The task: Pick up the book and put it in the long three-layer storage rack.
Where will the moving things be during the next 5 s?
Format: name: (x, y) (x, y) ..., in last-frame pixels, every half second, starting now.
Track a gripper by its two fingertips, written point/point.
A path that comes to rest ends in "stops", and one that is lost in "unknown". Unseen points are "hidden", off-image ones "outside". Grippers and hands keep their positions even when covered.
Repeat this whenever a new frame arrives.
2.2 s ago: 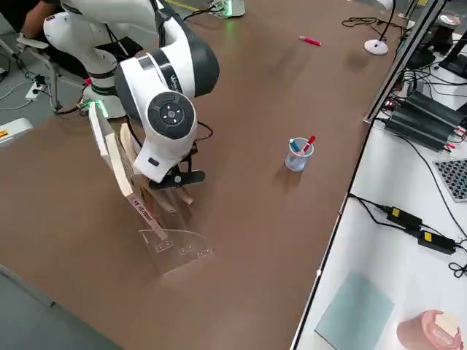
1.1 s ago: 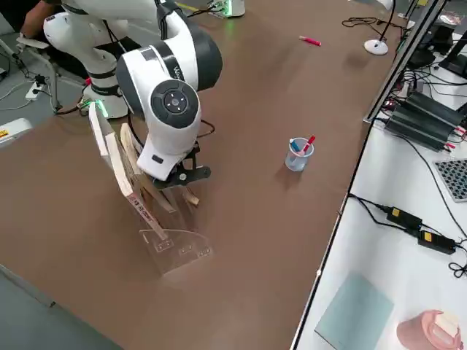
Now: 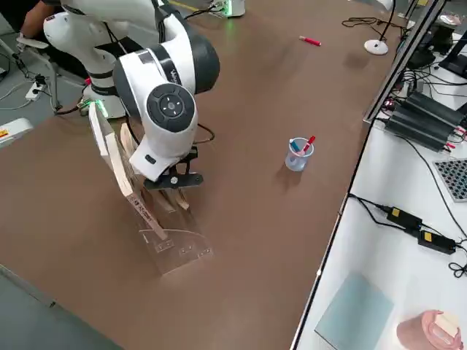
thin worn paperback book: (177, 195) (178, 199) (179, 203) (181, 204) (183, 205) stops
black two-finger gripper: (168, 186)/(174, 183) (168, 192)/(174, 189) (169, 196)/(175, 193) (171, 198)/(177, 195) (173, 199)/(179, 196) (175, 201)/(181, 199) (177, 204)/(183, 201) (177, 205)/(184, 201) (177, 205)/(185, 201) (173, 205)/(187, 198) (169, 205)/(189, 196)

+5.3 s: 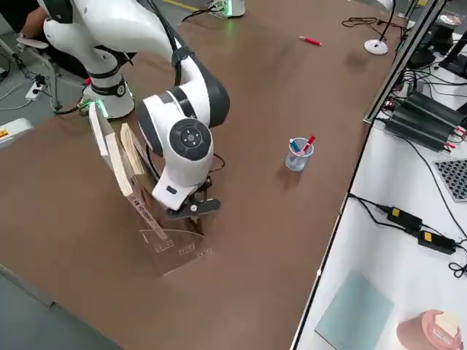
black two-finger gripper: (167, 206)/(190, 195) (168, 202)/(191, 191) (169, 198)/(192, 188) (171, 192)/(194, 182) (176, 177)/(198, 168) (181, 162)/(203, 154) (200, 155)/(218, 145) (223, 150)/(235, 138) (235, 143)/(246, 129) (246, 133)/(257, 118) (256, 120)/(267, 104)

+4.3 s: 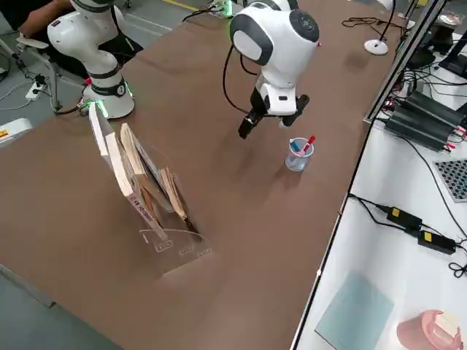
black two-finger gripper: (242, 139)/(253, 123) (252, 126)/(263, 109) (262, 113)/(273, 95) (264, 96)/(276, 80) (262, 81)/(274, 65) (255, 68)/(268, 53) (249, 55)/(262, 40) (248, 48)/(261, 34) (248, 43)/(261, 29) (248, 38)/(261, 25) (248, 37)/(261, 24)

